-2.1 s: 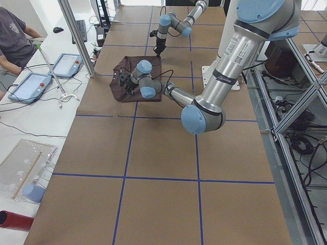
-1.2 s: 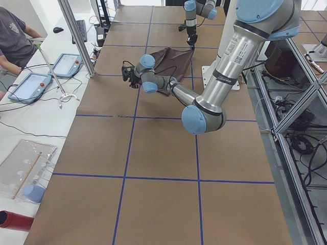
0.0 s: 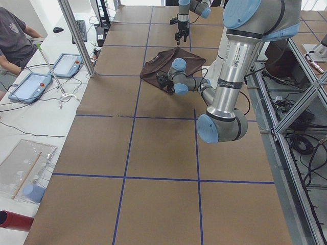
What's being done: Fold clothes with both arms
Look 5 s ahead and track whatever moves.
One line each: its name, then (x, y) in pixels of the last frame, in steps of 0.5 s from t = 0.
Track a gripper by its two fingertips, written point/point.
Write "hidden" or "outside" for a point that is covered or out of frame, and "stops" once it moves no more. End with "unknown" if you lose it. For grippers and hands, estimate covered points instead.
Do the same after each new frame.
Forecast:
dark brown shirt: (173, 68) (173, 68) (172, 68) (172, 68) (171, 69) (167, 71) (161, 74) (154, 76) (149, 78) stops
robot's left gripper: (166, 92)/(164, 86) (170, 91)/(168, 86) (175, 93)/(172, 88) (175, 93)/(173, 90) (174, 92)/(173, 91) (166, 90)/(166, 90) (142, 87)/(142, 87) (121, 83)/(121, 83) (126, 85)/(125, 81) (135, 86)/(134, 82) (135, 86)/(134, 82)
robot's right gripper: (178, 45)/(185, 42) (173, 45)/(179, 42) (172, 46)/(178, 43) (172, 46)/(178, 43) (172, 46)/(179, 43) (172, 46)/(178, 43) (171, 45)/(178, 42) (169, 45)/(175, 43) (169, 55)/(174, 51) (171, 67)/(174, 62) (171, 67)/(173, 60)

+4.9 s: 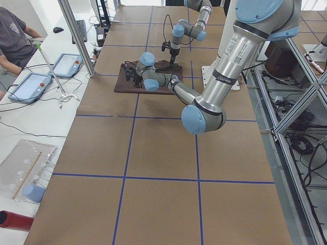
robot's left gripper: (135, 86)/(134, 82) (135, 85)/(134, 81) (135, 84)/(134, 80) (136, 84)/(135, 80) (136, 84)/(135, 79) (136, 84)/(135, 79) (136, 83)/(135, 79) (138, 81)/(137, 76) (161, 79)/(159, 75) (182, 88)/(179, 84) (186, 92)/(184, 88)
robot's right gripper: (171, 67)/(173, 61) (173, 62)/(175, 56) (174, 63)/(179, 59) (176, 66)/(180, 64) (176, 68)/(182, 66) (177, 69)/(183, 66) (180, 68)/(180, 68) (180, 67)/(180, 67) (181, 64)/(181, 64) stops

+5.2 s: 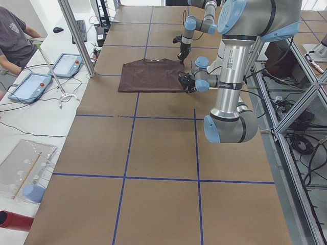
robot's left gripper: (187, 92)/(184, 89) (186, 92)/(185, 89) (186, 89)/(185, 89) (186, 83)/(186, 83) (192, 75)/(192, 75) (181, 66)/(181, 66) (166, 66)/(166, 66) (146, 72)/(146, 72) (128, 85)/(127, 78) (126, 91)/(127, 80) (121, 111)/(126, 100)
robot's right gripper: (181, 63)/(181, 63) (181, 63)/(181, 63) (181, 63)/(181, 63) (182, 61)/(182, 61) (188, 52)/(188, 52) (176, 48)/(177, 48) (162, 47)/(163, 47) (150, 52)/(150, 52) (131, 57)/(136, 55) (127, 45)/(134, 42) (132, 29)/(136, 25)

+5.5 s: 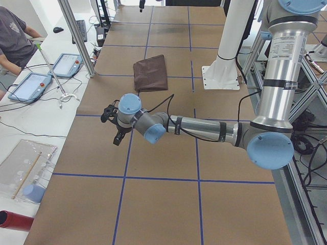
robot's left gripper: (118, 143)/(126, 129) (125, 167)/(131, 149) (125, 174)/(131, 156) (128, 172)/(133, 155) (135, 173)/(139, 155) (146, 175)/(150, 157) (149, 176)/(153, 158) (149, 173)/(152, 155) (147, 167)/(151, 150) (148, 167)/(152, 149) (147, 159)/(151, 142)
robot's right gripper: (141, 12)/(143, 8) (155, 5)/(155, 1) (159, 8)/(159, 3) stops

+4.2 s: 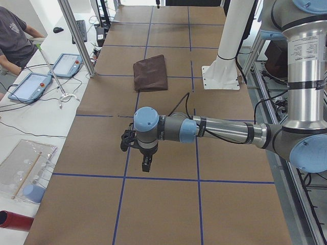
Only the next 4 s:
robot's left gripper: (148, 168)/(152, 151) (148, 163)/(152, 145) (144, 158)/(149, 141) (144, 155)/(149, 138) stops

